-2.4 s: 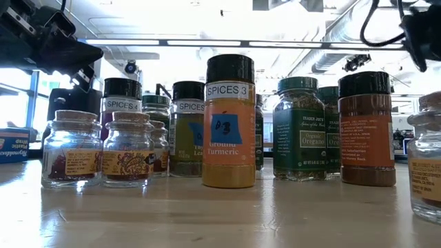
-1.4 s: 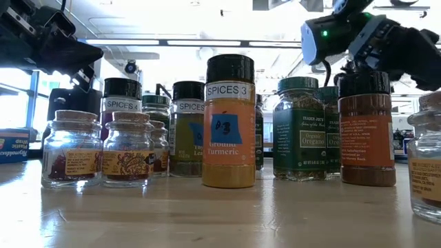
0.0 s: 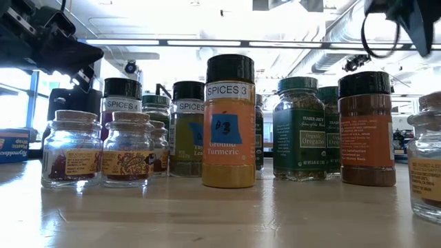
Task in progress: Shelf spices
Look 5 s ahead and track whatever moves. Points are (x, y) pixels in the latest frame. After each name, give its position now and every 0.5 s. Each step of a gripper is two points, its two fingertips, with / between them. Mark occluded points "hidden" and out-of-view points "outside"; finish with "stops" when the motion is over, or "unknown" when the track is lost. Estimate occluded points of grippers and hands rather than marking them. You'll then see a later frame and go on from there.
white-capped spice jar: hidden hidden hidden hidden (421, 123) (419, 122) (424, 128) (437, 129) hidden hidden (373, 112)
robot's right gripper: (428, 58)/outside (429, 101)/outside outside (435, 100)/outside (407, 100)/(417, 110) (406, 86)/(406, 98) (423, 93)/(408, 105) outside/(438, 107) (423, 94)/outside (440, 104)/outside (365, 69)/(376, 76)

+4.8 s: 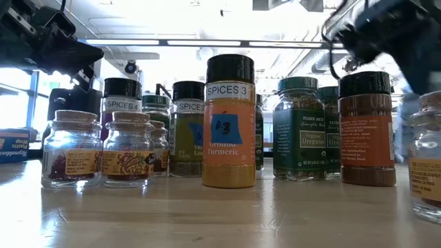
white-capped spice jar: (420, 131) (303, 84) hidden hidden hidden hidden hidden hidden hidden hidden hidden
robot's right gripper: (419, 93)/(437, 99) (313, 60)/(316, 66) (311, 88)/(307, 91) (313, 99)/(308, 101) (314, 100)/(310, 102) (316, 99)/(311, 102) (324, 106)/(319, 108) (324, 107)/(318, 107) (324, 107)/(320, 106) (324, 99)/(322, 99) (312, 87)/(314, 87)

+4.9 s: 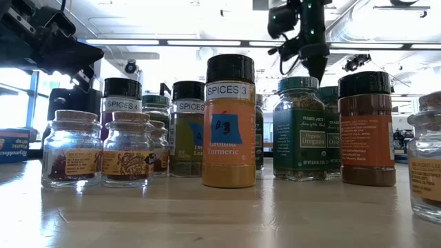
robot's right gripper: (316, 90)/(317, 90) (292, 56)/(295, 58) (264, 11)/(266, 29) (250, 65)/(250, 81) (240, 97)/(241, 108) (254, 104)/(256, 108) (293, 101)/(306, 103) (286, 136)/(311, 142) (279, 155)/(304, 159) (278, 162)/(301, 165) (307, 128)/(328, 135)

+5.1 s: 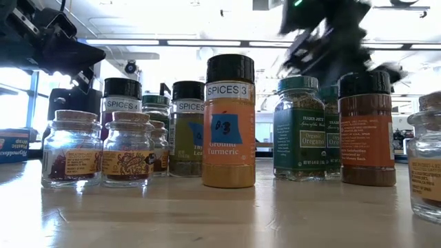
green-capped herb jar: hidden hidden hidden hidden (420, 131) (420, 131) (421, 131) (421, 131) (398, 80) (312, 58) (266, 91)
robot's right gripper: (339, 109)/(360, 115) outside outside (429, 97)/outside (431, 54)/outside outside/(386, 38) outside/(386, 89) outside/(391, 112) (438, 57)/(397, 74) (286, 26)/(288, 38) (261, 92)/(260, 94)

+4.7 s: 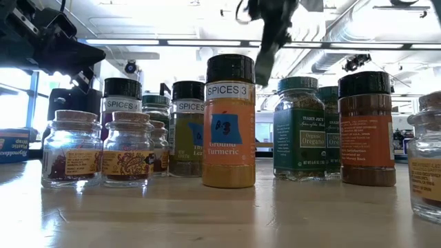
green-capped herb jar: (265, 65) (267, 107) (270, 119) (274, 123) stops
robot's right gripper: (263, 52)/(267, 58) (263, 105)/(263, 106) (268, 106)/(269, 108) (271, 110)/(271, 112) (272, 112)/(272, 114) (273, 112)/(273, 114) (268, 99)/(269, 102) (246, 28)/(244, 38) (305, 41)/(299, 59) (336, 22)/(304, 52) (307, 70)/(279, 84)

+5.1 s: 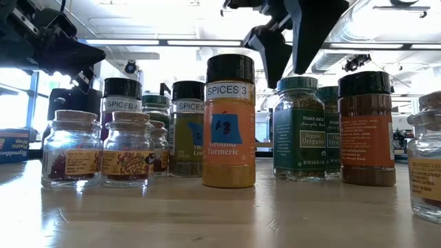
green organic oregano jar: (299, 129) (300, 128) (301, 127) (281, 101) (276, 96) (282, 120) stops
robot's right gripper: (302, 75)/(276, 88) (301, 88)/(277, 100) (297, 111)/(286, 116) (249, 62)/(248, 70) (273, 89)/(272, 92) (278, 113)/(277, 113) (279, 113)/(277, 113) (280, 114)/(280, 112) (276, 109)/(276, 108) (275, 96)/(276, 95) (284, 97)/(283, 99)

